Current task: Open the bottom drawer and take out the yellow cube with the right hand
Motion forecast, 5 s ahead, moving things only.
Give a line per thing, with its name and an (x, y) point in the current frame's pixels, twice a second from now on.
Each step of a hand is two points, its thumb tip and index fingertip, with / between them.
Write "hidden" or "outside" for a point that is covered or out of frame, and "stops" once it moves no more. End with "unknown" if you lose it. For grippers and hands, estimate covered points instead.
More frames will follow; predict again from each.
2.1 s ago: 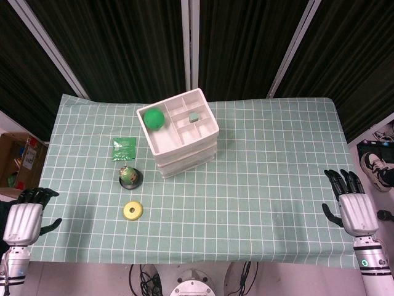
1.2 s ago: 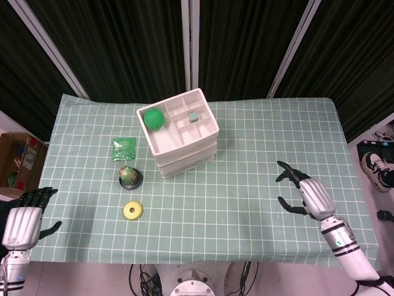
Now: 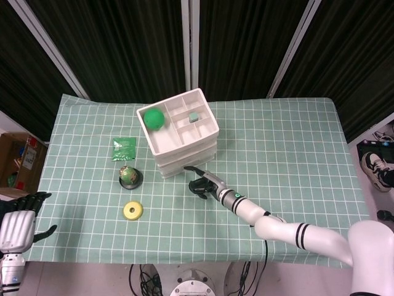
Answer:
clear plastic drawer: (184, 156) (184, 156) (180, 154) (179, 158) (179, 165) (179, 165) (179, 166) (180, 169) (181, 176) (184, 181) (185, 184)
right robot hand: (200, 196)/(184, 168) (198, 196)/(182, 169) (191, 194)/(176, 167) (191, 197)/(175, 171) (193, 207)/(175, 181) (206, 201)/(192, 169) (213, 196)/(201, 166) (216, 199)/(202, 172) (220, 207)/(205, 182) (224, 215)/(208, 189) (227, 217)/(211, 186)

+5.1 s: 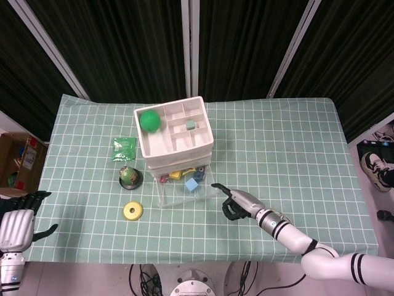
yellow cube: (175, 174) (175, 174) (175, 174) (175, 174) (175, 174) (175, 174) hidden hidden hidden (177, 178) (215, 179)
left robot hand: (57, 224)/(51, 193) (53, 226)/(46, 194) (52, 226)/(44, 195) (50, 229)/(40, 197) (50, 231)/(38, 201) (48, 233)/(35, 203) (47, 234)/(34, 204) (47, 234)/(33, 204) (46, 234)/(33, 205) (48, 232)/(36, 201) (57, 227)/(49, 195)
right robot hand: (228, 217)/(211, 185) (221, 195)/(198, 171) (179, 183)/(167, 170) (170, 190)/(161, 179) (170, 190)/(164, 180) (169, 186)/(165, 177) (170, 182)/(165, 175) (171, 181)/(166, 175) (172, 181)/(169, 175) (173, 183)/(171, 178) (219, 186)/(209, 174)

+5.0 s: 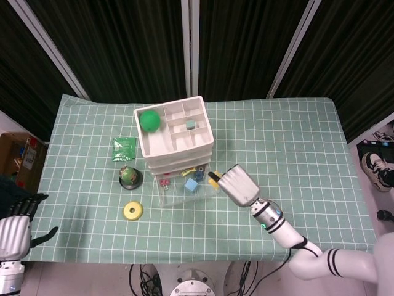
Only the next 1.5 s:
yellow cube: (215, 179) (241, 191) (242, 191) (243, 194)
right robot hand: (219, 186)/(209, 174) (245, 196)/(238, 182) (257, 193)/(245, 164) (315, 203)/(321, 169)

